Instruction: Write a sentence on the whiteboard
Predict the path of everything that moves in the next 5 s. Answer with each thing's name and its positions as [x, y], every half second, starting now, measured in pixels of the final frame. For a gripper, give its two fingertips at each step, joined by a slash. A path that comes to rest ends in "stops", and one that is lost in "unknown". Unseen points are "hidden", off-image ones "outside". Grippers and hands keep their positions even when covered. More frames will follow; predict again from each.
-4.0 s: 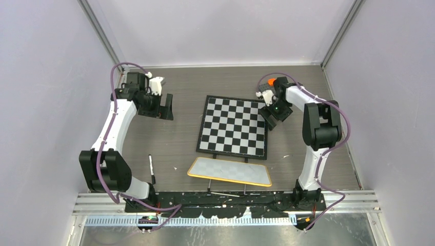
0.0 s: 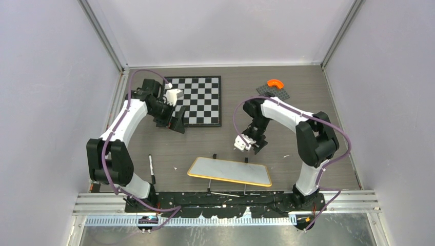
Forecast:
yellow-framed whiteboard: [230, 172] [230, 172] [230, 172] [230, 172] [229, 172] [230, 169] [232, 163] [238, 144] [245, 121] [251, 108] [252, 106]
robot's right gripper: [255, 154]/[245, 147] [256, 158]/[247, 153] [255, 160]/[245, 155] [253, 161]/[243, 156] [249, 162]/[244, 159] [249, 163]/[246, 161] [256, 158]/[253, 156] [264, 154]/[262, 151] [262, 143]/[263, 141] [258, 138]/[260, 136] [252, 138]/[261, 135]

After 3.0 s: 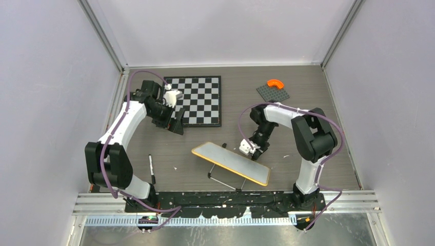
yellow-framed whiteboard: [231, 164] [238, 146] [244, 123] [250, 109] [252, 106] [253, 106] [252, 106] [251, 102] [243, 114] [247, 118] [247, 118]
robot's left gripper: [168, 127]/[183, 133] [168, 127]/[182, 133] [167, 125]/[182, 129] [167, 124]/[182, 129] [167, 124]/[183, 128] [169, 123]/[184, 128] [169, 123]/[184, 127] [167, 122]/[183, 126] [166, 121]/[181, 125] [146, 127]/[162, 130] [141, 154]/[154, 157]
robot's right gripper: [255, 159]/[252, 157] [264, 154]/[262, 152] [262, 144]/[263, 141] [258, 138]/[260, 136] [251, 139]/[260, 135] [271, 121]/[280, 118] [272, 121]/[279, 118] [273, 121]/[274, 121] [269, 132]/[271, 131] [267, 139]/[276, 135] [266, 143]/[277, 137]

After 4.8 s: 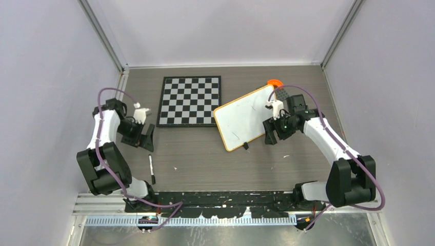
white marker pen: [152, 169] [152, 169] [151, 169] [147, 170] [146, 168] [149, 156] [153, 144] [175, 134] [200, 124] [205, 122] [212, 106]
black marker cap: [154, 179] [154, 179] [154, 179] hidden hidden hidden [148, 151] [171, 144] [198, 136] [204, 134] [208, 119]
robot's left gripper: [138, 146]/[153, 150] [146, 157]/[157, 162] [149, 157]/[154, 160] [164, 150]/[165, 150] [151, 155]/[160, 161] [150, 160]/[154, 163] [158, 140]/[159, 140] [178, 108]/[179, 108] [204, 106]/[204, 106] [209, 103]/[209, 104] [197, 94]/[208, 97]
robot's right gripper: [266, 143]/[277, 136] [265, 142]/[277, 136] [263, 139]/[274, 133] [262, 129]/[272, 123] [261, 129]/[271, 122] [261, 130]/[271, 124] [261, 113]/[273, 104] [234, 99]/[246, 94] [209, 109]/[216, 107] [203, 118]/[205, 117] [207, 110]/[208, 110]

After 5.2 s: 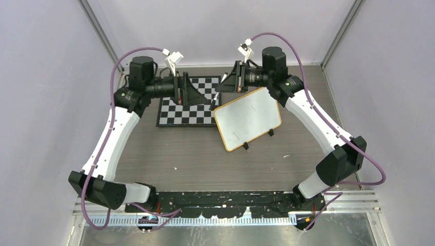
white marker pen: [219, 91] [215, 83] [217, 98] [220, 115] [222, 123] [223, 122] [224, 121] [224, 122] [224, 123] [226, 122] [228, 121]
black marker cap: [213, 105] [207, 97] [208, 109] [208, 124] [208, 130] [210, 130] stops
robot's left gripper: [200, 97]/[208, 100] [217, 107]/[218, 107] [212, 117]/[213, 117] [212, 143]/[213, 144] [214, 143]/[214, 144] [215, 142]/[215, 143] [216, 142]/[216, 143] [216, 142]/[216, 143] [216, 142]/[216, 144] [215, 137]/[217, 143] [210, 129]/[212, 135]
robot's right gripper: [215, 90]/[216, 90] [211, 83]/[212, 83] [223, 88]/[225, 90] [229, 117]/[231, 114] [225, 129]/[227, 125] [221, 124]/[223, 122] [220, 123]/[221, 122] [219, 125]/[220, 124] [219, 126]/[219, 125] [219, 126]/[219, 126] [221, 123]/[222, 123]

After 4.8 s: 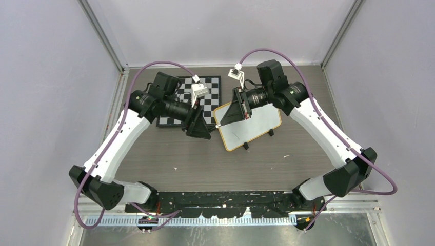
white marker pen: [228, 120] [228, 122] [250, 116] [273, 111] [289, 106] [287, 106] [274, 111] [266, 117] [258, 123] [255, 128] [254, 132]
black marker cap: [212, 128] [213, 131] [194, 135] [174, 139] [155, 145] stops
robot's left gripper: [209, 129]/[211, 136] [213, 133]/[213, 134] [198, 132]/[198, 133] [172, 140]/[172, 141] [154, 145]/[155, 145] [152, 145]/[156, 147] [152, 139]/[166, 148] [172, 114]/[187, 120] [197, 114]/[209, 121] [210, 119]/[220, 126] [217, 118]/[225, 124]
robot's right gripper: [221, 123]/[222, 123] [222, 124]/[223, 124] [239, 108]/[240, 108] [271, 111]/[272, 110] [285, 108]/[287, 107] [281, 109]/[283, 108] [270, 110]/[272, 109] [261, 114]/[263, 113] [255, 123]/[256, 122] [252, 129]/[253, 128] [252, 132]/[253, 131]

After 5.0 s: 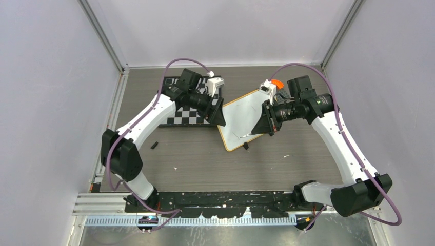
yellow-framed whiteboard: [247, 118] [247, 118] [247, 118] [251, 125] [255, 134] stops
white marker pen: [254, 133] [253, 127] [248, 120] [251, 127] [255, 134] [249, 125] [242, 121] stops
robot's left gripper: [217, 117]/[225, 124] [213, 107]/[221, 112] [220, 108]/[225, 111] [228, 114]/[228, 114] [233, 125]/[234, 126] [224, 118]/[227, 120] stops
robot's right gripper: [253, 132]/[253, 131] [251, 126]/[252, 125] [246, 119]/[247, 118] [249, 124]/[250, 123] [253, 133]/[254, 132] [246, 124]/[248, 123] [241, 119]/[242, 119] [237, 122]/[238, 121] stops

